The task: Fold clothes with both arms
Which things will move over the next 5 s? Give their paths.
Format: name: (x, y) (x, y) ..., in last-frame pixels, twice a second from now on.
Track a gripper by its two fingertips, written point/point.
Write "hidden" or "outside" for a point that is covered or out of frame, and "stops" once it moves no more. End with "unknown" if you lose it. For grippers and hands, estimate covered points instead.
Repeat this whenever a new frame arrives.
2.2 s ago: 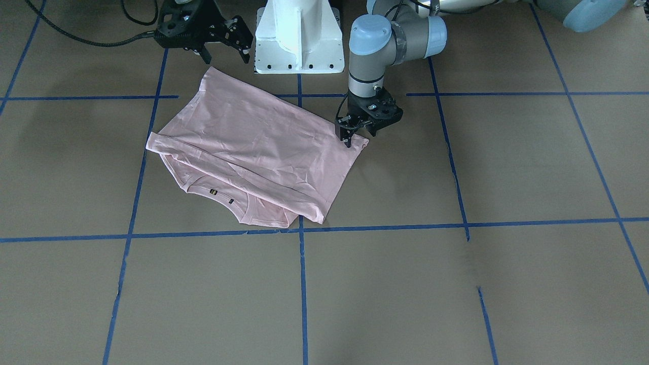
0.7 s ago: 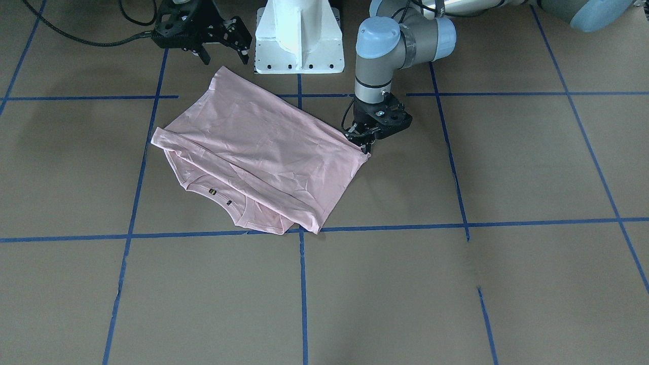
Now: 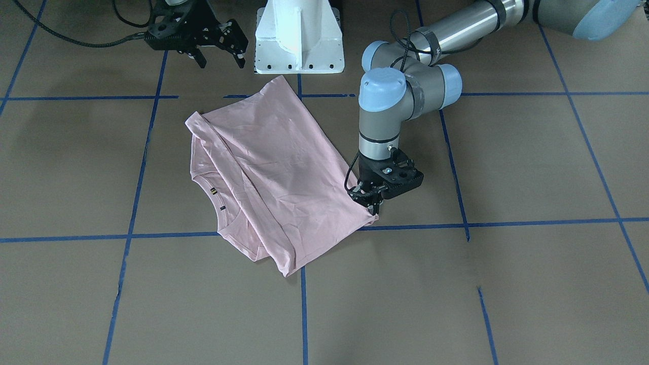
pink T-shirt: (275, 180) (281, 197) (287, 212) stops
robot's left gripper: (373, 211)/(373, 211) (365, 264)/(365, 264) (355, 298)/(354, 298) (367, 300)/(344, 305) (389, 250)/(352, 256) (393, 174)/(360, 181) (372, 135)/(344, 146) (366, 121)/(340, 134) (361, 116)/(337, 128) (357, 118)/(339, 127) (347, 123)/(347, 124)
robot's right gripper: (243, 67)/(207, 67) (239, 73)/(203, 72) (238, 76)/(202, 75) (237, 80)/(201, 79) (237, 84)/(201, 82) stops

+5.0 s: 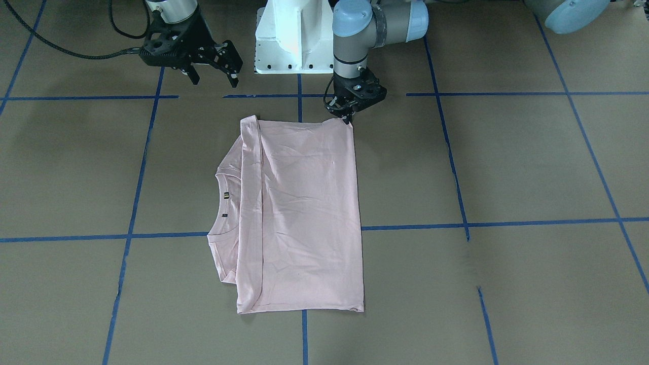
robot's right gripper: (236, 86)/(200, 84) (238, 94)/(203, 91) (259, 111)/(226, 102) (274, 138)/(246, 126) (271, 142)/(244, 129) (268, 140)/(241, 126) (267, 138)/(243, 125) (263, 137)/(249, 130) (263, 138)/(250, 131) (260, 135)/(257, 134) (261, 131)/(260, 130)

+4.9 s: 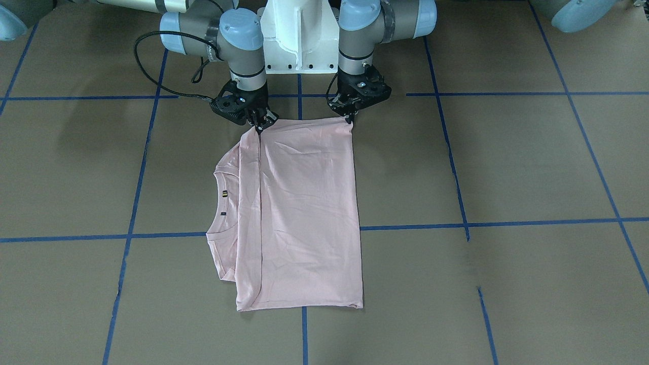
pink T-shirt: (290, 214) (294, 197) (299, 174) (301, 164) (301, 156) (301, 166) (300, 179) (300, 190) (301, 198) stops
robot's left gripper: (348, 122)/(348, 122) (344, 110)/(344, 110) (342, 77)/(342, 78) (342, 58)/(341, 58) (341, 80)/(341, 80) (346, 111)/(346, 111) (349, 123)/(348, 123) (359, 166)/(359, 166) (385, 215)/(375, 219) (405, 214)/(371, 224) (467, 216)/(428, 221)
robot's right gripper: (261, 132)/(259, 131) (263, 127)/(261, 126) (268, 101)/(266, 100) (267, 78)/(266, 77) (267, 102)/(266, 101) (264, 123)/(263, 123) (262, 132)/(260, 131) (271, 179)/(269, 178) (276, 243)/(267, 239) (265, 274)/(234, 260) (168, 292)/(129, 280)

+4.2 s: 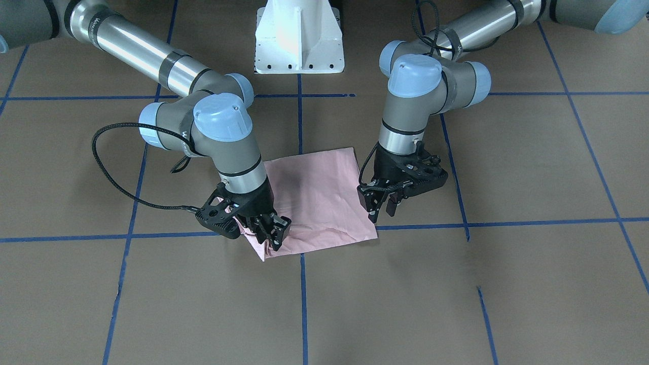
robot's left gripper: (392, 215)/(371, 222) (420, 216)/(384, 225) (529, 211)/(487, 213) outside/(632, 183) outside outside outside outside outside outside outside
robot's right gripper: (278, 257)/(259, 249) (239, 285)/(203, 270) (95, 286)/(53, 280) outside outside outside outside stops

